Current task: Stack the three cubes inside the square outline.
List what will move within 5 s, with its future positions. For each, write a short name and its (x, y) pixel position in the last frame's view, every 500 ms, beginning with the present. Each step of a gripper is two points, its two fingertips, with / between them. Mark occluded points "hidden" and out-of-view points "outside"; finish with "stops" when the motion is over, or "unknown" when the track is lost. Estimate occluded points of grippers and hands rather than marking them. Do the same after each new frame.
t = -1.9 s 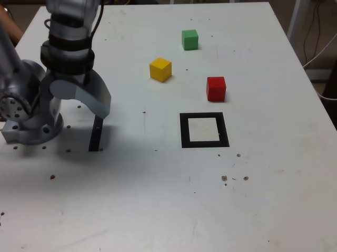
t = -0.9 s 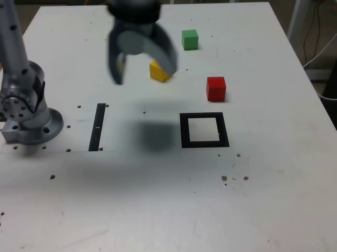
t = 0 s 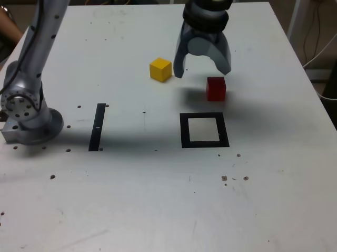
red cube: (216, 89) (216, 89) (216, 89) (216, 89) (212, 90) (207, 90) (203, 91) (197, 106) (201, 115) (204, 119) (204, 120)
gripper: (222, 83)/(182, 72) (229, 94)/(194, 83) (229, 97)/(197, 87) (229, 101)/(202, 93) (219, 97)/(205, 94) (216, 95)/(208, 93) (203, 99)/(194, 97) (195, 116)/(187, 114) (201, 123)/(192, 121) (219, 131)/(195, 128) (235, 132)/(190, 125)

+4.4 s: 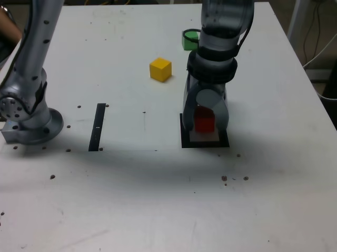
yellow cube: (161, 70) (161, 70) (161, 70) (161, 70) (162, 70) (162, 70) (161, 70) (164, 71) (171, 66) (188, 96) (192, 99)
gripper: (208, 128)/(195, 126) (235, 133)/(191, 126) (223, 94)/(176, 90) (183, 41)/(144, 45) (171, 55)/(142, 64) (171, 66)/(147, 74) (168, 74)/(151, 79) (167, 74)/(155, 78) (165, 72)/(162, 72) (182, 100)/(180, 100) (186, 101)/(183, 100)

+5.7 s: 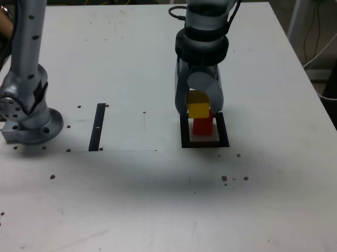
gripper: (193, 108)/(190, 108) (195, 110)/(190, 109) (197, 111)/(192, 111) (231, 113)/(189, 110) (231, 97)/(184, 96) (223, 63)/(175, 68) (215, 17)/(173, 23) (212, 9)/(176, 11) (210, 24)/(178, 25) (205, 37)/(176, 36) (199, 41)/(178, 41)

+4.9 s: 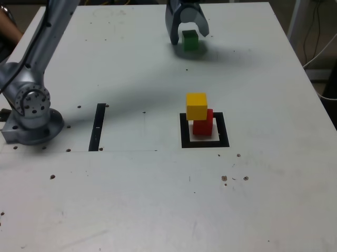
green cube: (190, 40) (189, 40) (189, 40) (189, 40) (189, 44) (191, 65) (194, 84) (200, 91) stops
gripper: (200, 41)/(177, 40) (200, 45)/(180, 45) (190, 46)/(182, 46) (191, 33)/(183, 32) (192, 54)/(182, 52) (195, 76)/(186, 75) (197, 91)/(187, 90) (207, 100)/(194, 99) (236, 104)/(187, 96) (231, 87)/(179, 80) (162, 81)/(112, 69)

